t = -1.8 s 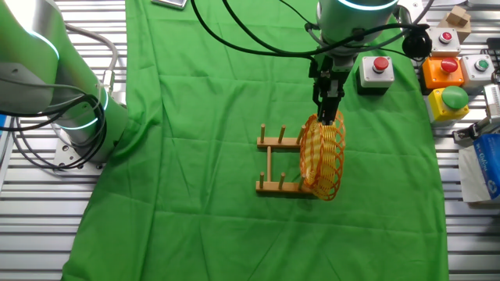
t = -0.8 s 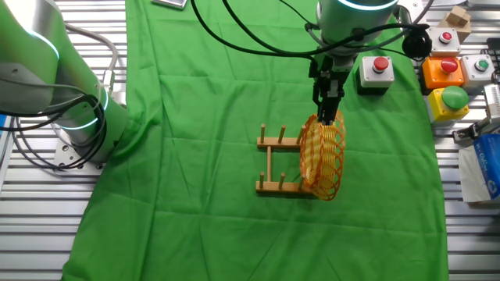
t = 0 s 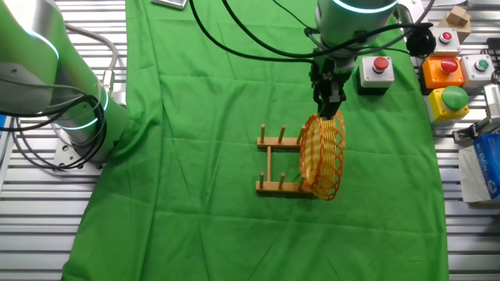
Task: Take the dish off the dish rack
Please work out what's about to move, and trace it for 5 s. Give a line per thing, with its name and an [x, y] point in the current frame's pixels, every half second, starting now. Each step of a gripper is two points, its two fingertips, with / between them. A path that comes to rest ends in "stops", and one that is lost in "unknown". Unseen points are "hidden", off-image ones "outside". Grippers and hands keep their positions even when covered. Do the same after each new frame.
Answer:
gripper: [316, 86]/[322, 115] [317, 98]/[320, 106] [319, 102]/[319, 102] [318, 102]/[318, 102] [318, 102]/[318, 102] [319, 102]/[319, 102] [318, 102]/[318, 102] [318, 102]/[318, 102] [319, 104]/[319, 104] [332, 111]/[332, 111] [345, 128]/[345, 128]

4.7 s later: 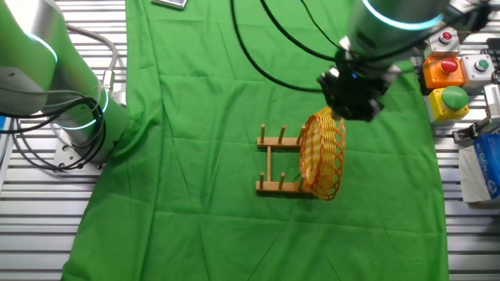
gripper: [340, 121]/[340, 121] [349, 137]/[349, 137] [353, 141]/[354, 142] [349, 137]/[363, 143] [341, 132]/[375, 143] [340, 131]/[376, 143] [336, 131]/[371, 143] [329, 130]/[363, 142] [325, 129]/[359, 140] [325, 133]/[351, 140] [319, 134]/[344, 141]

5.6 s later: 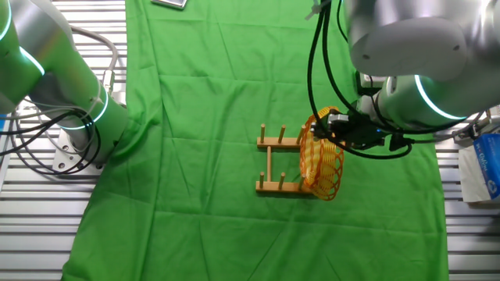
wooden dish rack: [291, 162] [291, 162] [291, 162] [293, 162] [295, 161] [299, 161] [302, 161] stops
gripper: [318, 138]/[343, 145] [317, 138]/[342, 147] [322, 140]/[337, 145] [324, 140]/[336, 144] [325, 140]/[334, 144] [328, 138]/[334, 142] [326, 138]/[331, 141] stops

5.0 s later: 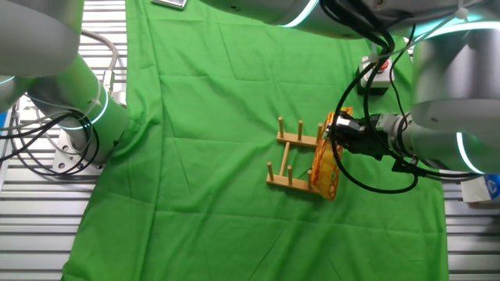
orange woven basket dish: [329, 154] [330, 152] [330, 151] [330, 150] [329, 149] [328, 148] [327, 147] [326, 146] [325, 145] [324, 142] [323, 140]
gripper: [328, 137]/[331, 139] [328, 135]/[332, 137] [329, 134]/[331, 135] [329, 134]/[331, 135] [326, 133]/[328, 134] [326, 132]/[328, 133] [325, 131]/[327, 133] [324, 130]/[326, 132] [323, 128]/[325, 129] [321, 124]/[323, 125] [320, 122]/[322, 123]

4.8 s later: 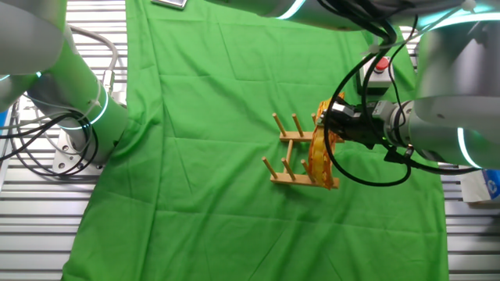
orange woven basket dish: [324, 140] [322, 139] [320, 137] [318, 135] [318, 134] [317, 132] [314, 131] [312, 129] stops
wooden dish rack: [305, 153] [303, 152] [302, 151] [300, 150] [299, 149] [298, 148] [296, 147] [294, 145] stops
gripper: [321, 123]/[323, 124] [320, 121]/[322, 123] [317, 119]/[319, 121] [314, 118]/[315, 119] [315, 117]/[317, 119] [314, 115]/[316, 117] [310, 113]/[312, 115] [309, 111]/[310, 113] [306, 110]/[308, 111] stops

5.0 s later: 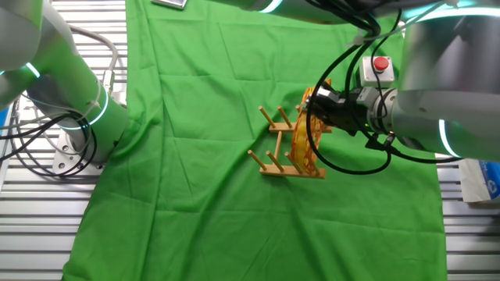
orange woven basket dish: [309, 126] [309, 125] [308, 123] [308, 121] [308, 120] [308, 119] [308, 118] [308, 117] [308, 115] [308, 113] [307, 111]
gripper: [306, 108]/[307, 109] [306, 105]/[307, 107] [305, 103]/[307, 104] [305, 100]/[307, 102] [305, 99]/[307, 101] [306, 98]/[307, 100] [306, 98]/[307, 99] [306, 96]/[308, 97] [307, 93]/[309, 95] [308, 89]/[310, 90] [308, 86]/[309, 88]

